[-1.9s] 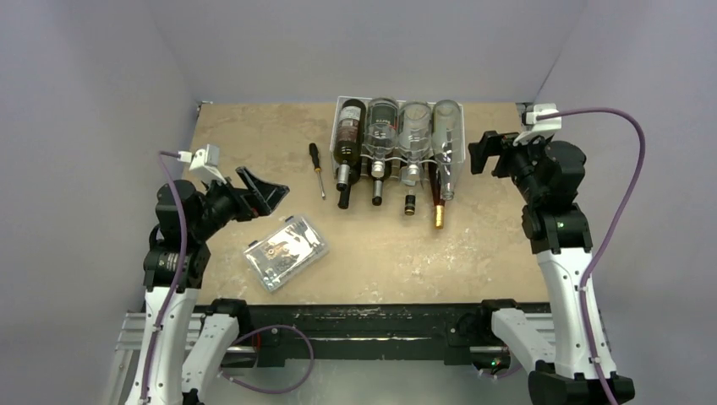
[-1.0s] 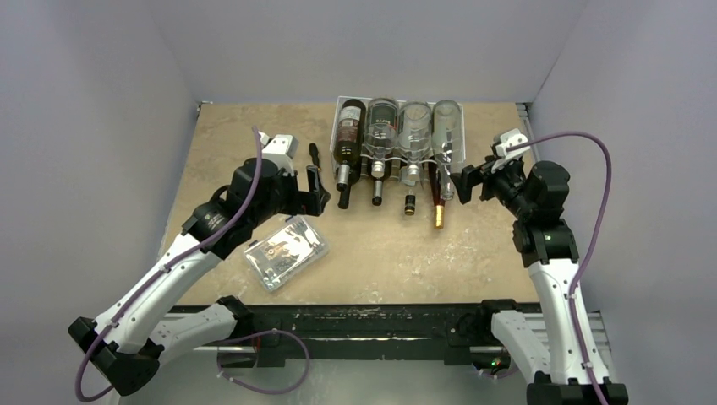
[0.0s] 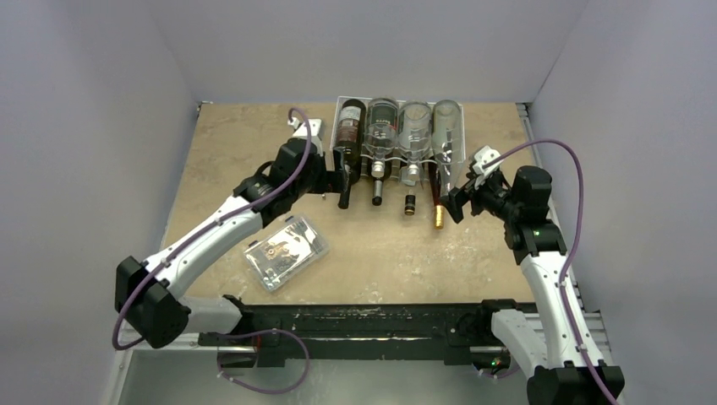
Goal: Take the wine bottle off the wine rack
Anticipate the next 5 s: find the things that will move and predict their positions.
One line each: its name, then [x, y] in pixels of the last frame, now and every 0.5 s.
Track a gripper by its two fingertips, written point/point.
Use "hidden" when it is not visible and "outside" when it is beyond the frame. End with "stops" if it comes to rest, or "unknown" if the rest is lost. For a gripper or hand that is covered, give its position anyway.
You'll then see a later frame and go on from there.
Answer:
dark green wine bottle: [348, 138] [348, 138] [349, 138] [349, 138] [349, 138] [343, 134] [338, 131] [337, 166] [342, 202] [355, 225] [371, 243]
robot's left gripper: [316, 176]/[347, 177] [336, 168]/[357, 170] [342, 171]/[358, 173] [343, 168]/[355, 169] [343, 169]/[351, 169] [334, 164]/[342, 165] [328, 168]/[337, 169] [325, 204]/[332, 205] [325, 238]/[331, 240] [335, 262]/[340, 263] [349, 280]/[354, 281]
robot's right gripper: [440, 197]/[466, 175] [441, 198]/[466, 175] [441, 199]/[466, 175] [441, 199]/[466, 175] [442, 199]/[467, 175] [442, 198]/[467, 175] [442, 198]/[467, 175] [439, 202]/[463, 176] [434, 225]/[449, 193] [434, 251]/[438, 213] [433, 263]/[429, 224]

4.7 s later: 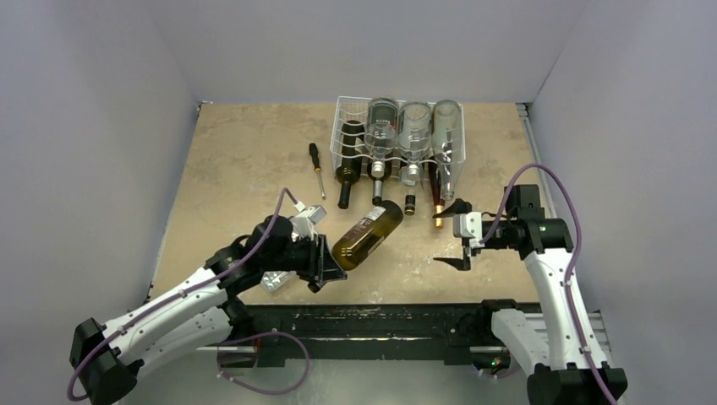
dark green wine bottle: [363, 239] [378, 247] [393, 254] [403, 258] [407, 260] [408, 260] stops
robot's left gripper: [341, 274]/[346, 276] [358, 286]/[363, 287] [374, 287]/[380, 288] [379, 289]/[385, 289] [389, 288]/[394, 287] [388, 288]/[397, 286] [387, 283]/[402, 282] [374, 267]/[390, 273] [366, 258]/[380, 275] [375, 252]/[389, 281] [378, 245]/[393, 272]
robot's right gripper: [433, 256]/[433, 218] [430, 265]/[423, 227] [414, 266]/[402, 231] [408, 278]/[393, 246] [403, 281]/[390, 254] [402, 281]/[390, 255] [404, 280]/[393, 254] stops

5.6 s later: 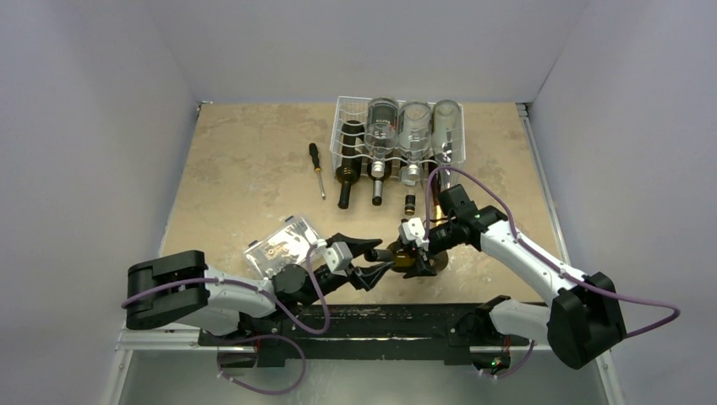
dark green wine bottle: [412, 256] [412, 256] [412, 256] [408, 256] [386, 254] [364, 252] [350, 234] [337, 215] [324, 197] [303, 163] [288, 136]
robot's left gripper: [384, 244]/[394, 261] [389, 251]/[393, 258] [389, 251]/[393, 258] [387, 250]/[391, 258] [382, 248]/[386, 255] [354, 229]/[360, 235] [339, 216]/[346, 222] [339, 194]/[346, 200] [317, 164]/[325, 169] [285, 128]/[293, 130] [277, 96]/[284, 97]
robot's right gripper: [402, 276]/[394, 249] [402, 276]/[394, 249] [402, 276]/[394, 249] [402, 276]/[393, 248] [404, 271]/[395, 237] [415, 248]/[414, 211] [421, 237]/[427, 202] stops

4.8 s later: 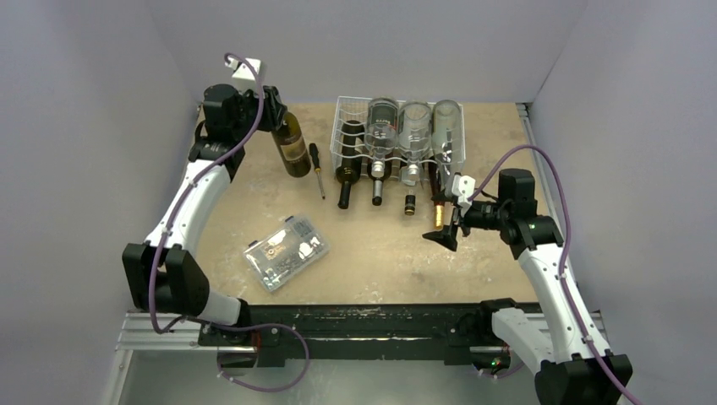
dark green wine bottle: [289, 139] [287, 131] [286, 124] [284, 120] stops
robot's left gripper: [278, 105]/[285, 107] [276, 84]/[283, 86] [278, 87]/[285, 89] [274, 84]/[288, 87] [259, 75]/[290, 78] [244, 108]/[270, 97] [262, 170]/[284, 160] [300, 196]/[326, 198] [341, 186]/[372, 192] [372, 154]/[401, 155] [369, 159]/[389, 159]
robot's right gripper: [423, 234]/[431, 200] [423, 235]/[431, 201] [423, 236]/[431, 202] [424, 236]/[431, 202] [424, 235]/[432, 202] [429, 231]/[438, 197] [433, 226]/[445, 192] [435, 219]/[450, 188] [446, 201]/[471, 182] [450, 198]/[477, 179] [450, 197]/[478, 179]

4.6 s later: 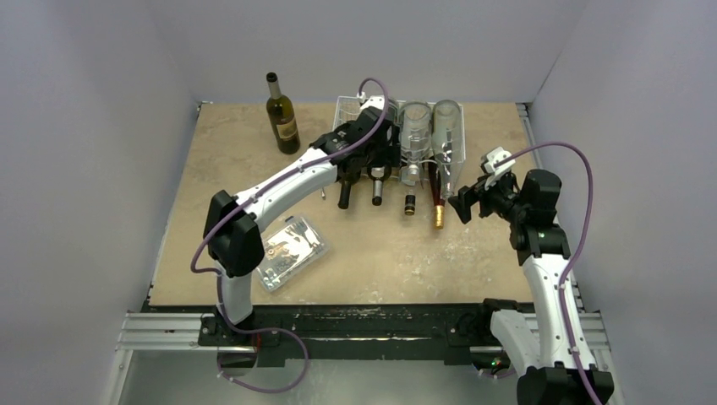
clear glass bottle with dark label: [381, 132] [381, 132] [381, 132] [381, 132] [380, 132] [377, 134] [367, 140] [357, 151] [349, 182] [349, 219] [368, 243]
robot's left gripper: [370, 156]/[397, 157] [371, 160]/[389, 160] [372, 158]/[387, 158] [377, 159]/[391, 158] [379, 160]/[388, 159] [374, 164]/[382, 164] [362, 166]/[371, 166] [351, 181]/[360, 181] [340, 211]/[348, 212] [335, 253]/[343, 254] [352, 274]/[359, 275]
robot's right gripper: [450, 197]/[477, 179] [451, 198]/[478, 179] [451, 198]/[479, 179] [451, 198]/[479, 179] [451, 198]/[479, 179] [451, 198]/[479, 179] [451, 198]/[479, 179] [451, 198]/[479, 178] [447, 205]/[473, 182] [442, 216]/[463, 189] [434, 248]/[441, 212]

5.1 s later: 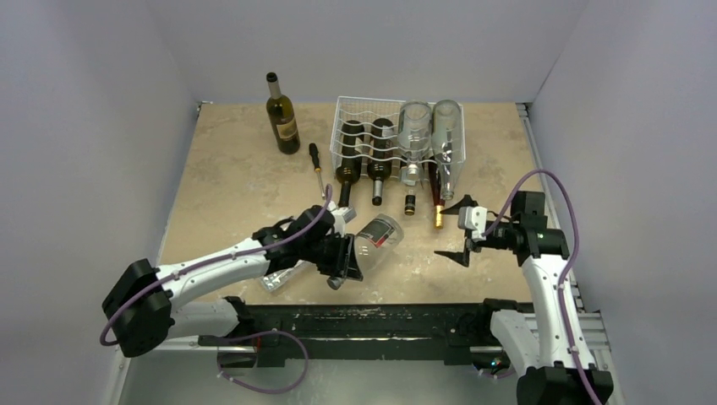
clear glass bottle with dark label: [371, 246] [389, 249] [399, 249] [402, 249] [402, 249] [400, 251] [398, 253] [398, 252] [400, 251] stops
robot's left gripper: [355, 277]/[362, 278] [375, 279]/[382, 279] [388, 282]/[394, 281] [390, 282]/[397, 281] [390, 279]/[397, 279] [384, 283]/[390, 283] [377, 286]/[384, 286] [375, 286]/[382, 286] [378, 282]/[388, 281] [382, 274]/[394, 272] [386, 272]/[398, 269]
robot's right gripper: [434, 250]/[439, 214] [422, 269]/[416, 232] [413, 272]/[404, 238] [412, 270]/[404, 236] [411, 267]/[404, 233] [419, 261]/[417, 227] [420, 263]/[417, 231] [417, 264]/[413, 235] stops

